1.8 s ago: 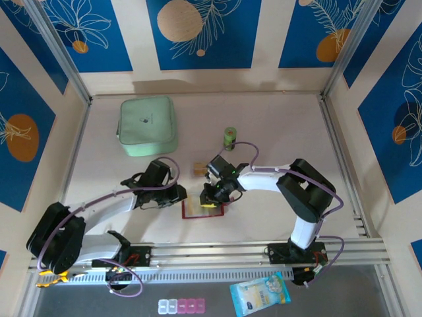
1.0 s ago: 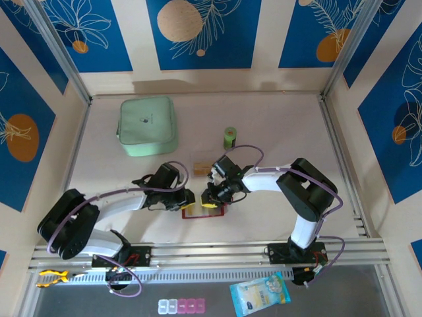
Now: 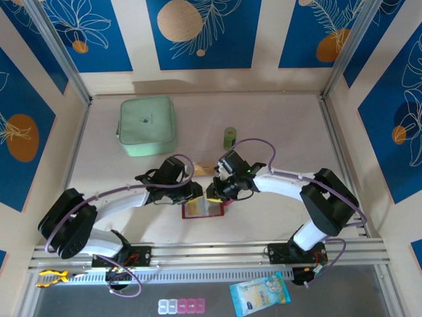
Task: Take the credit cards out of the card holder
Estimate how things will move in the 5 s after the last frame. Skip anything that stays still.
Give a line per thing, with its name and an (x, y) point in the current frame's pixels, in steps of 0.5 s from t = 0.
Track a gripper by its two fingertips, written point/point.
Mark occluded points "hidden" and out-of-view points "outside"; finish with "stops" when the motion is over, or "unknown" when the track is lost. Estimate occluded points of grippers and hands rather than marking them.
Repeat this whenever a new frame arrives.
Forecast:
robot's left gripper: (198, 197)/(202, 195) (208, 199)/(217, 195) (211, 200)/(219, 197) (199, 192)/(205, 189) (185, 202)/(189, 200) (186, 205)/(186, 205) stops
robot's right gripper: (208, 197)/(211, 198) (221, 192)/(225, 193) (224, 193)/(229, 194) (213, 200)/(216, 201) (208, 205)/(210, 205) (206, 202)/(209, 202) (201, 199)/(204, 200) (199, 201)/(203, 203) (197, 202)/(200, 203) (200, 203)/(204, 204) (201, 203)/(205, 204)

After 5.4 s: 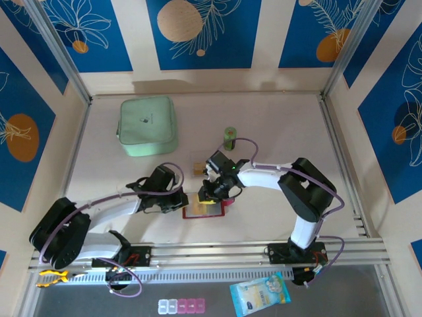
gold credit card: (200, 204) (200, 204) (200, 204) (200, 204) (200, 204) (200, 204) (202, 203) (208, 203) (208, 202) (208, 202) (210, 197)
robot's right gripper: (201, 201)/(205, 202) (205, 200)/(209, 201) (204, 201)/(209, 202) (205, 203)/(209, 204) (203, 203)/(207, 204) (204, 203)/(206, 203) (208, 202)/(209, 202) (213, 200)/(214, 200) (212, 199)/(214, 199) (211, 202)/(212, 202) (213, 197)/(214, 197)

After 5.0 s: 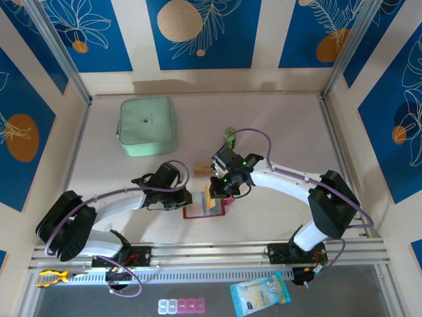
gold credit card: (210, 197) (213, 185) (210, 169) (206, 159) (205, 168) stops
robot's left gripper: (189, 203)/(191, 203) (183, 199)/(186, 198) (176, 202)/(180, 200) (174, 202)/(178, 200) (173, 202)/(177, 200) (179, 203)/(181, 202) (185, 205)/(185, 205) stops
robot's right gripper: (213, 196)/(214, 196) (217, 185)/(217, 185) (216, 165)/(216, 164) (210, 157)/(210, 156) (211, 162)/(211, 159) (206, 165)/(207, 163) (196, 186)/(197, 185) (198, 194)/(201, 193) (194, 199)/(200, 199) (193, 204)/(199, 205) (197, 204)/(203, 204)

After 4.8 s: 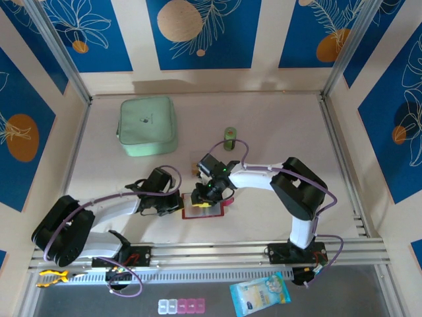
robot's left gripper: (183, 207)/(183, 207) (183, 207)/(183, 207) (184, 201)/(185, 200) (190, 203)/(193, 202) (193, 205)/(196, 203) (196, 201)/(199, 199) (201, 197)/(207, 194) (207, 199)/(215, 196) (209, 200)/(217, 196) (205, 196)/(210, 193) (191, 198)/(193, 196)
robot's right gripper: (195, 204)/(201, 205) (199, 204)/(205, 205) (201, 204)/(206, 205) (202, 204)/(206, 205) (202, 204)/(206, 205) (203, 200)/(207, 202) (212, 193)/(216, 195) (223, 189)/(229, 191) (225, 190)/(231, 193) (219, 197)/(224, 199) (207, 199)/(210, 200)

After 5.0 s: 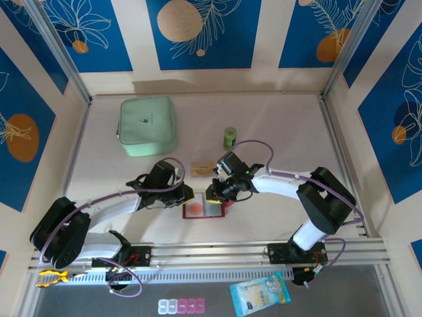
robot's left gripper: (191, 198)/(193, 196) (188, 201)/(188, 201) (189, 204)/(189, 204) (188, 205)/(188, 205) (189, 205)/(189, 205) (189, 205)/(189, 205) (189, 205)/(189, 205) (189, 205)/(189, 205) (187, 207)/(188, 207) stops
robot's right gripper: (207, 199)/(210, 200) (207, 204)/(209, 204) (207, 203)/(210, 204) (203, 201)/(207, 202) (200, 201)/(203, 202) stops

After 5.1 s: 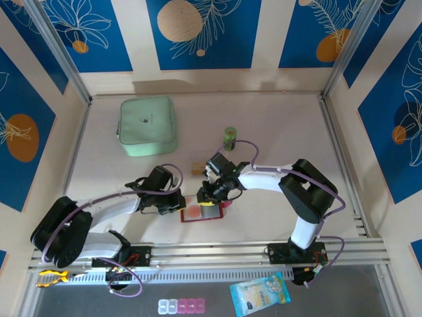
red and white credit card: (194, 208) (194, 208) (194, 208) (194, 209) (196, 209) (198, 209) (198, 209) (198, 209) (199, 209) (201, 208) (204, 208)
robot's right gripper: (199, 203)/(203, 203) (198, 203)/(202, 204) (198, 204)/(201, 205) (196, 206)/(200, 207) (199, 207)/(202, 207) (201, 207)/(204, 207) (204, 205)/(208, 205) (205, 205)/(209, 206) (204, 206)/(208, 207) (203, 206)/(206, 207) (208, 207)/(209, 207)

